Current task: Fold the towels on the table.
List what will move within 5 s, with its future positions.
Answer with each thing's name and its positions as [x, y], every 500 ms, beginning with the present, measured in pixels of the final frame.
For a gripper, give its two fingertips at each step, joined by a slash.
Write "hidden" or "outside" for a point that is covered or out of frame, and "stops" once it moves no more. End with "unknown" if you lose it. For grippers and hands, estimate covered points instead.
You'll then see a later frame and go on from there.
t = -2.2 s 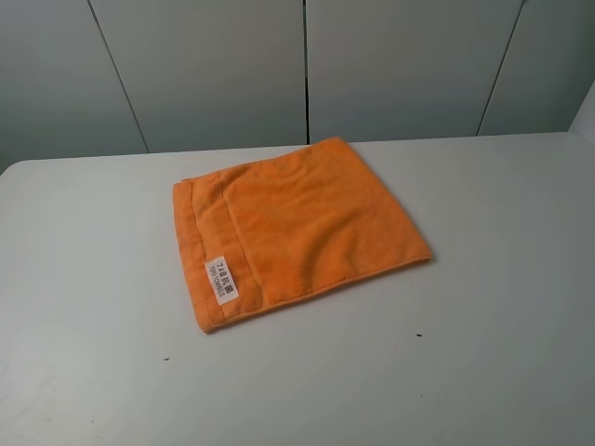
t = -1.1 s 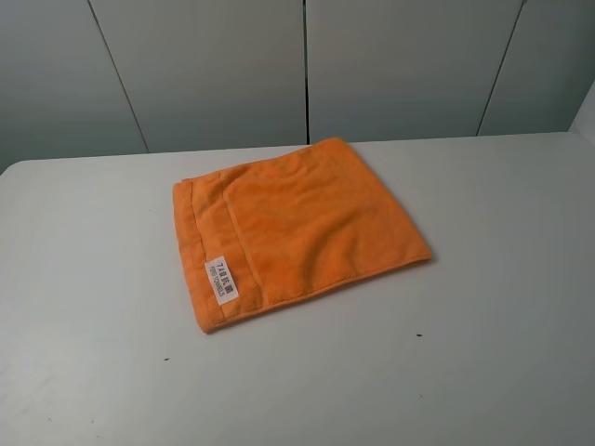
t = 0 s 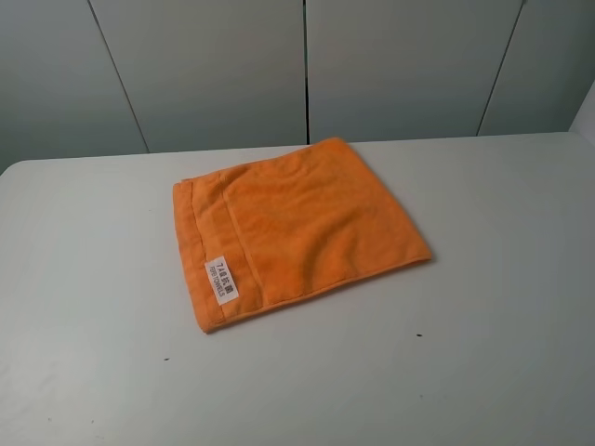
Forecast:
left gripper: outside outside [83, 213]/[68, 181] [150, 254]/[139, 200] [174, 287]/[171, 232] [206, 307]/[198, 253] [214, 307]/[204, 255] [218, 309]/[207, 258] [225, 319]/[215, 268] [237, 339]/[231, 286] [242, 339]/[232, 288]
right gripper: outside outside [510, 267]/[506, 224] [455, 266]/[450, 198] [442, 275]/[422, 212] [441, 289]/[413, 231] [440, 293]/[409, 237] [437, 293]/[403, 239] stops

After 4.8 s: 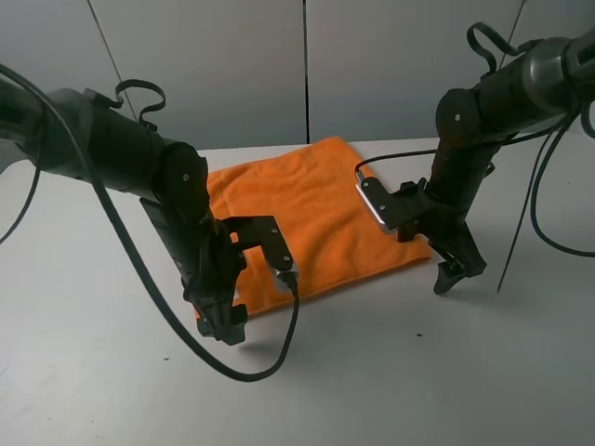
orange towel: [290, 230] [290, 229] [290, 228] [289, 227] [292, 229] [294, 229] [296, 222] [289, 208] [290, 201] [292, 193] [292, 187]
left gripper: [240, 341]/[232, 289] [244, 337]/[233, 288] [247, 334]/[236, 290] [252, 309]/[245, 289] [250, 289]/[247, 282] [246, 286]/[245, 281] [229, 279]/[228, 274] [209, 248]/[209, 243] [205, 220]/[205, 214] [202, 191]/[200, 185] [199, 167]/[197, 162]
right gripper: [436, 293]/[400, 240] [436, 293]/[400, 240] [434, 292]/[399, 239] [432, 290]/[398, 237] [414, 261]/[406, 242] [412, 255]/[410, 243] [417, 244]/[415, 233] [412, 216]/[412, 206] [404, 196]/[404, 187] [397, 176]/[397, 168] [389, 161]/[389, 153]

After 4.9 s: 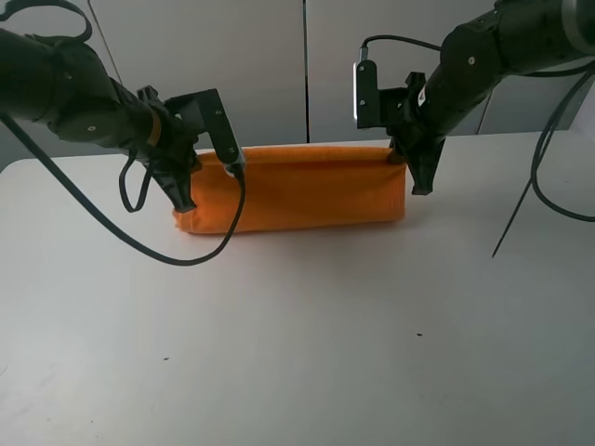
orange towel: [293, 188] [290, 187] [289, 191] [277, 195] [260, 196] stops
left gripper: [199, 169]/[197, 164] [200, 162]/[198, 157] [204, 169]/[202, 164] [195, 175]/[194, 169] [184, 182]/[178, 168] [182, 189]/[175, 165] [166, 186]/[166, 167] [164, 194]/[136, 187] [171, 216]/[125, 216] [174, 226]/[129, 227] [175, 227]/[130, 228]
right gripper: [391, 161]/[391, 153] [382, 161]/[382, 153] [378, 167]/[379, 160] [385, 175]/[384, 164] [397, 182]/[394, 158] [383, 178]/[385, 155] [351, 169]/[366, 160] [348, 168]/[380, 162] [339, 179]/[392, 180] [331, 174]/[384, 179] [325, 179]/[377, 187]

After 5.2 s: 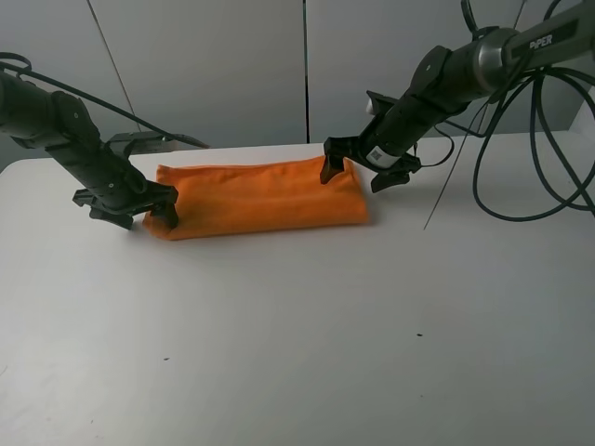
orange towel: [258, 197] [258, 197] [257, 198] [254, 199] [247, 203] [255, 204] [255, 203] [252, 198] [250, 195] [251, 194] [242, 193]
right gripper: [323, 183]/[374, 191] [323, 185]/[374, 194] [305, 184]/[365, 193] [291, 185]/[352, 192] [310, 201]/[332, 192] [318, 201]/[340, 194] [315, 197]/[338, 189] [306, 182]/[329, 175] [302, 173]/[325, 167] [303, 173]/[326, 167] [285, 166]/[307, 163]

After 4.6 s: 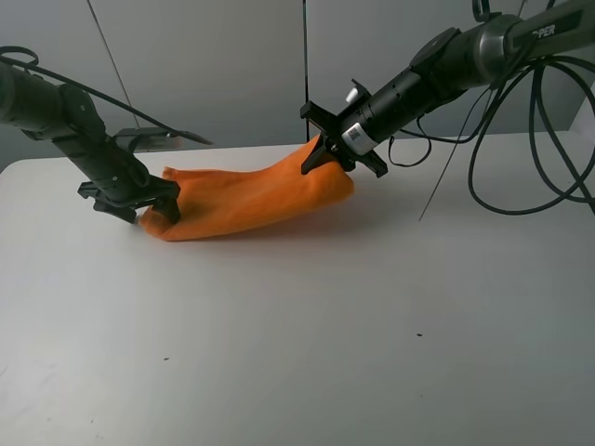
orange towel: [251, 194] [240, 193] [229, 191] [216, 194] [207, 197] [205, 200] [205, 202] [204, 203] [198, 202] [195, 202] [194, 204]
left gripper: [177, 222]/[134, 222] [177, 221]/[134, 221] [177, 221]/[135, 221] [178, 220]/[135, 220] [178, 220]/[135, 220] [178, 220]/[135, 220] [178, 220]/[135, 220] [162, 190]/[116, 192] [112, 120]/[60, 128] [93, 94]/[39, 104] [92, 95]/[36, 107]
right gripper: [303, 173]/[326, 167] [280, 165]/[303, 161] [257, 157]/[279, 156] [232, 164]/[254, 163] [216, 174]/[237, 173] [213, 182]/[233, 180] [210, 186]/[230, 184] [207, 186]/[229, 186] [171, 157]/[212, 184] [117, 147]/[165, 181] [113, 181]/[161, 208]

